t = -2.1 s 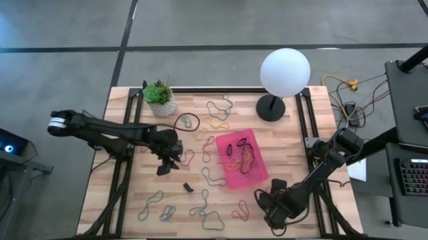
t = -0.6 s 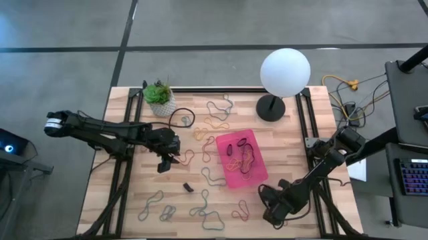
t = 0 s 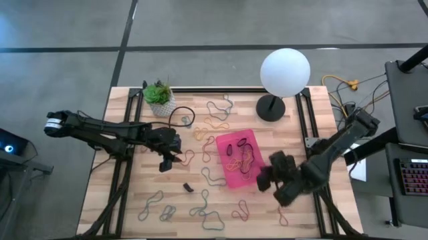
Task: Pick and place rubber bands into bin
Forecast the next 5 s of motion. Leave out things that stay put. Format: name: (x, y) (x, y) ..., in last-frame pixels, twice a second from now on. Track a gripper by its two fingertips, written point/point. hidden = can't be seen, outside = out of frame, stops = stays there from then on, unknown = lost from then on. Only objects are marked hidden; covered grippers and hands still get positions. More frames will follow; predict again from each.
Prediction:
thick black band: (189, 187) (189, 187) (189, 187) (189, 187) (189, 187) hidden hidden hidden (220, 164) (231, 160) (239, 160)
robot's left gripper: (183, 153)/(182, 160) (183, 153)/(183, 159) (182, 155)/(181, 162) (176, 182)/(171, 187) (190, 186)/(187, 193) (190, 185)/(190, 192) (191, 189)/(191, 196) (192, 189)/(192, 194) (205, 174)/(205, 174) (237, 147)/(237, 149) (231, 150)/(232, 158)
robot's right gripper: (260, 167)/(260, 167) (244, 153)/(244, 153) (244, 174)/(247, 168) (261, 179)/(263, 170) (275, 173)/(277, 165) (275, 171)/(278, 164) (274, 170)/(278, 163) (275, 170)/(279, 162) (275, 169)/(279, 161) (276, 168)/(279, 161) (288, 181)/(289, 173)

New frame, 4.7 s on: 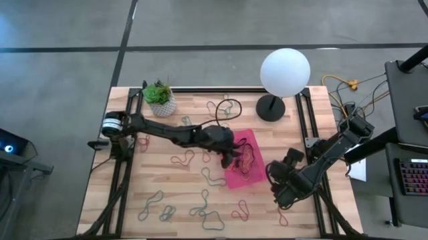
red rubber band: (283, 209) (283, 209) (283, 209) (283, 209) hidden hidden hidden (245, 167) stops
robot's left gripper: (240, 147)/(242, 152) (219, 155)/(221, 163) (212, 179)/(213, 188) (205, 186)/(207, 195) (206, 186)/(208, 194) (207, 183)/(209, 192) (209, 180)/(210, 189) (207, 179)/(209, 188) (205, 176)/(202, 185) (210, 175)/(205, 183) (211, 177)/(207, 183)
robot's right gripper: (277, 170)/(281, 162) (289, 193)/(287, 185) (283, 208)/(278, 200) (283, 210)/(277, 204) (280, 210)/(278, 207) (283, 202)/(283, 202) (259, 152)/(259, 152) (254, 159)/(256, 156) (258, 183)/(258, 171) (260, 187)/(261, 175) (260, 186)/(262, 174)

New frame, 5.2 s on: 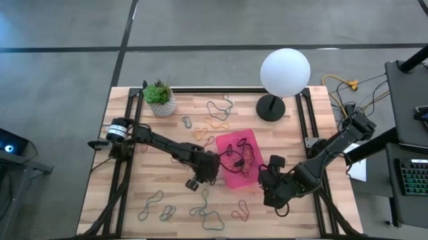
grey-green rubber band: (212, 178) (211, 175) (221, 163) (237, 153) (236, 154) (236, 154) (236, 154) (236, 154) (236, 152) stops
red rubber band: (241, 211) (241, 211) (241, 211) (241, 211) (241, 211) (241, 211) (241, 211) (241, 211) (239, 212) (237, 190) (235, 168)
robot's left gripper: (209, 180)/(207, 182) (195, 182)/(195, 182) (224, 149)/(224, 149) (245, 147)/(245, 151) (216, 167)/(215, 174) (202, 187)/(202, 194) (208, 191)/(208, 197) stops
robot's right gripper: (261, 186)/(262, 174) (262, 185)/(264, 173) (261, 181)/(264, 170) (266, 187)/(269, 177) (259, 209)/(255, 198) (255, 221)/(248, 212) (251, 224)/(244, 216) (247, 217)/(243, 211) (241, 209)/(241, 209) (239, 186)/(239, 186) (243, 143)/(243, 142)

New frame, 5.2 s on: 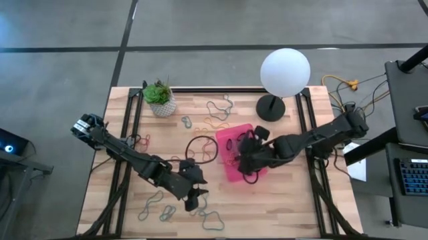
red rubber band: (183, 158) (183, 158) (183, 158) (183, 158) hidden hidden hidden hidden hidden (218, 158) (240, 155)
robot's left gripper: (208, 184)/(208, 191) (196, 168)/(199, 176) (179, 149)/(183, 155) (182, 153)/(185, 159) (178, 160)/(179, 166) (185, 173)/(185, 177) (186, 172)/(186, 176) (188, 161)/(189, 166) (192, 167)/(192, 167) (221, 159)/(221, 159) (245, 147)/(245, 147)
robot's right gripper: (241, 148)/(242, 145) (251, 167)/(254, 157) (260, 174)/(264, 165) (259, 170)/(263, 161) (259, 169)/(263, 160) (258, 166)/(262, 157) (258, 165)/(261, 156) (259, 165)/(262, 155) (259, 165)/(263, 155) (260, 167)/(263, 158) (269, 174)/(273, 165)

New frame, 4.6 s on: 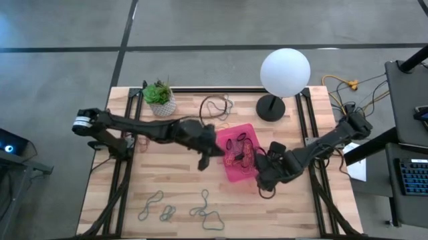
red rubber band: (223, 154) (245, 155) stops
robot's left gripper: (226, 153)/(226, 153) (247, 149)/(247, 149) (223, 158)/(222, 165) (189, 172)/(191, 180) (154, 150)/(160, 155) (151, 140)/(156, 141) (150, 135)/(154, 136) (148, 138)/(152, 139) (151, 139)/(151, 139) (159, 130)/(159, 130) (151, 133)/(153, 135)
robot's right gripper: (261, 169)/(264, 160) (270, 176)/(274, 167) (272, 178)/(276, 169) (270, 178)/(272, 168) (269, 178)/(272, 168) (267, 177)/(271, 167) stops

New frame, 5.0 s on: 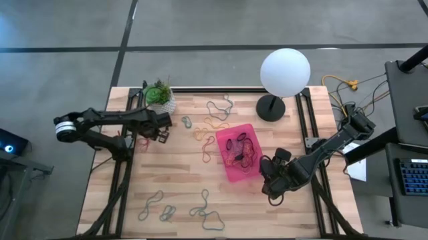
red rubber band: (143, 143) (143, 143) (142, 142) (159, 134) (199, 130) (231, 145) (247, 152) stops
robot's left gripper: (151, 133)/(153, 135) (149, 135)/(153, 137) (147, 134)/(147, 134) (156, 130)/(156, 130) (202, 111)/(202, 111) (246, 136)/(246, 136) (239, 145)/(241, 149) (196, 159)/(196, 166) (169, 197)/(170, 204) (152, 192)/(155, 197) (156, 195)/(160, 199)
robot's right gripper: (265, 175)/(268, 166) (265, 175)/(269, 166) (265, 175)/(268, 166) (265, 175)/(269, 165) (265, 175)/(269, 165) (268, 183)/(272, 174) (272, 188)/(277, 179) (271, 185)/(275, 176) (270, 184)/(274, 175) (266, 182)/(269, 173) (266, 183)/(269, 173)

